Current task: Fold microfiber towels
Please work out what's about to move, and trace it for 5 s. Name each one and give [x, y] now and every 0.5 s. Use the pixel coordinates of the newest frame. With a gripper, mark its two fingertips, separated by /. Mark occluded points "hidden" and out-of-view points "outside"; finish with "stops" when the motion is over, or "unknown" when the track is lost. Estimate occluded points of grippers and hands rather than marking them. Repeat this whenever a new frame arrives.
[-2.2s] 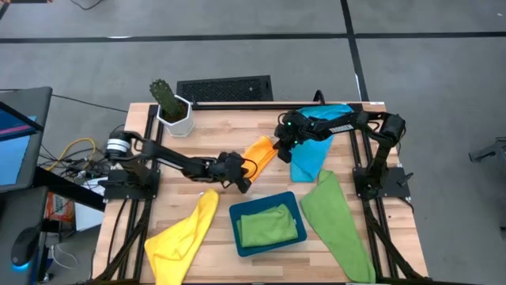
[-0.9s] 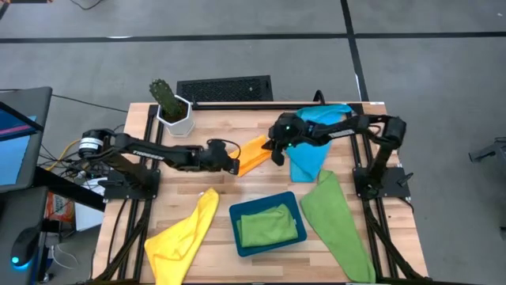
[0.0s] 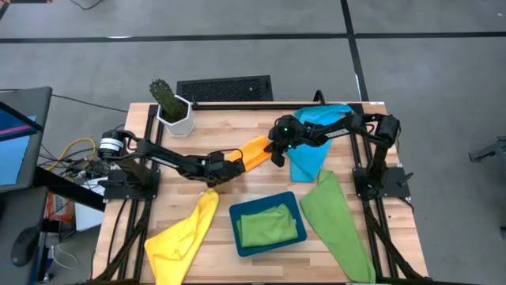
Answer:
orange microfiber towel: [250, 156] [250, 156] [250, 156] [252, 155] [262, 156] [276, 172] [285, 174] [299, 205] [280, 220] [271, 227] [268, 228]
robot's left gripper: [233, 175]/[242, 171] [233, 167]/[241, 162] [233, 171]/[241, 165] [239, 170]/[241, 169] [250, 167]/[250, 167] [271, 165]/[271, 165] [280, 170]/[280, 170] [294, 203]/[294, 203] [265, 229]/[265, 229] [252, 235]/[252, 235] [246, 237]/[253, 238]
robot's right gripper: [264, 150]/[264, 150] [264, 150]/[264, 149] [264, 150]/[264, 149] [264, 150]/[264, 149] [275, 133]/[275, 132] [292, 128]/[292, 127] [302, 134]/[302, 134] [306, 144]/[306, 144] [306, 153]/[306, 153] stops

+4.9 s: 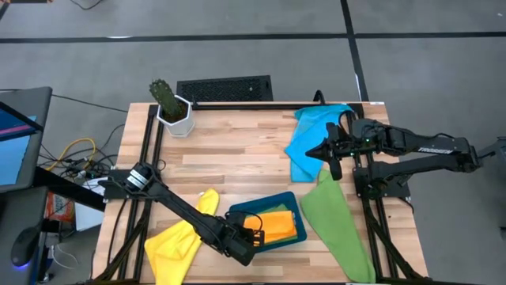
robot's left gripper: [248, 237]/[252, 237] [238, 237]/[249, 240] [205, 232]/[214, 238] [175, 243]/[185, 246] [174, 243]/[183, 246] [173, 245]/[182, 248] [177, 248]/[182, 250] [182, 252]/[182, 252] [184, 253]/[184, 253] stops
robot's right gripper: [306, 154]/[306, 153] [307, 156]/[307, 154] [306, 155]/[306, 154] [295, 158]/[295, 157] [289, 160]/[289, 159] [289, 157]/[289, 156] [289, 157]/[289, 156] [276, 157]/[276, 155] [237, 185]/[234, 177] [214, 195]/[210, 187] [207, 200]/[202, 192]

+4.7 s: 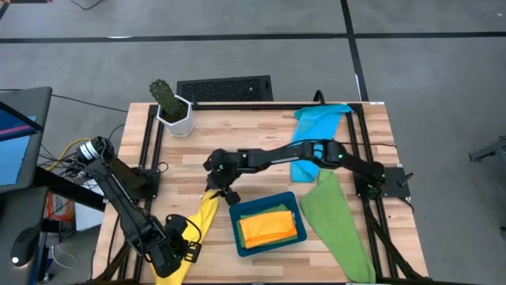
yellow microfiber towel: [182, 241] [182, 241] [183, 241] [210, 187] [222, 160] [230, 141] [239, 121] [241, 146] [240, 153] [237, 152] [236, 152]
robot's left gripper: [186, 252]/[186, 252] [186, 253]/[186, 253] [188, 251]/[189, 251] [192, 196]/[192, 196] [191, 112]/[191, 112] [205, 66]/[206, 66] [207, 104]/[207, 104] [212, 145]/[212, 145] [204, 163]/[204, 163] [198, 149]/[198, 149] [200, 137]/[200, 137]
robot's right gripper: [211, 199]/[206, 191] [208, 200]/[203, 193] [210, 198]/[210, 198] [224, 144]/[224, 144] [260, 95]/[260, 95] [278, 55]/[278, 55] [277, 100]/[277, 100] [275, 155]/[275, 155] [273, 150]/[273, 150] [265, 139]/[265, 139] [264, 129]/[264, 129]

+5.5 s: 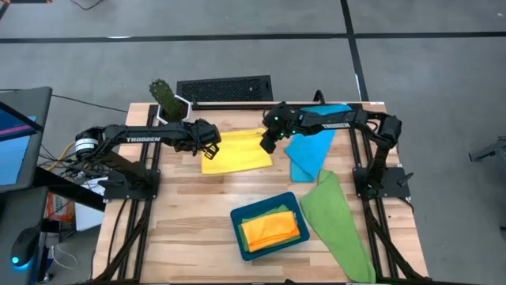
robot's left gripper: [200, 139]/[200, 139] [202, 136]/[202, 136] [201, 142]/[201, 142] [203, 138]/[205, 139] [203, 135]/[211, 139] [218, 134]/[220, 135] [209, 134]/[210, 134] [209, 139]/[209, 139] [212, 134]/[212, 134] [226, 158]/[226, 158] [225, 165]/[225, 165]
robot's right gripper: [263, 135]/[263, 135] [265, 133]/[265, 132] [263, 135]/[263, 134] [264, 133]/[265, 131] [262, 130]/[267, 124] [264, 137]/[267, 132] [263, 141]/[266, 137] [266, 135]/[269, 131] [267, 127]/[270, 124] [263, 165]/[264, 162] [269, 168]/[269, 168]

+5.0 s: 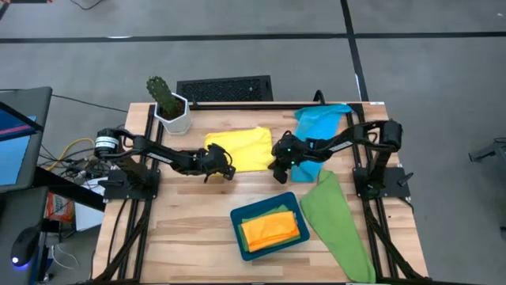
robot's left gripper: [225, 165]/[225, 165] [231, 162]/[231, 162] [217, 151]/[217, 151] [221, 145]/[221, 145] [232, 130]/[232, 130] [227, 162]/[227, 162] [218, 165]/[218, 165] [221, 167]/[221, 167] [229, 155]/[229, 155] [260, 158]/[260, 158] [263, 165]/[263, 165]
robot's right gripper: [269, 168]/[269, 168] [268, 164]/[268, 161] [265, 149]/[266, 145] [267, 147]/[268, 144] [270, 156]/[271, 154] [275, 165]/[275, 164] [275, 165]/[275, 164] [273, 174]/[273, 171] [277, 174]/[278, 168] stops

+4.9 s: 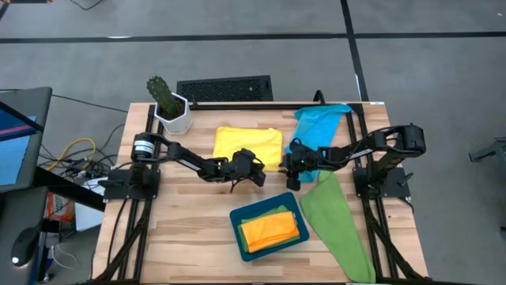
robot's left gripper: [264, 165]/[264, 165] [261, 165]/[261, 165] [260, 166]/[260, 166] [260, 166]/[260, 166] [263, 166]/[263, 166] [262, 173]/[262, 173] [261, 173]/[261, 173] [260, 173]/[260, 173] [260, 177]/[260, 177] [248, 173]/[248, 173] [239, 168]/[239, 168]
robot's right gripper: [278, 171]/[279, 165] [281, 173]/[281, 167] [277, 175]/[277, 168] [276, 174]/[277, 168] [280, 174]/[280, 173] [280, 173]/[280, 173] [280, 176]/[280, 176] [272, 173]/[272, 173] [259, 175]/[259, 174] [256, 176]/[256, 176] [252, 179]/[252, 178]

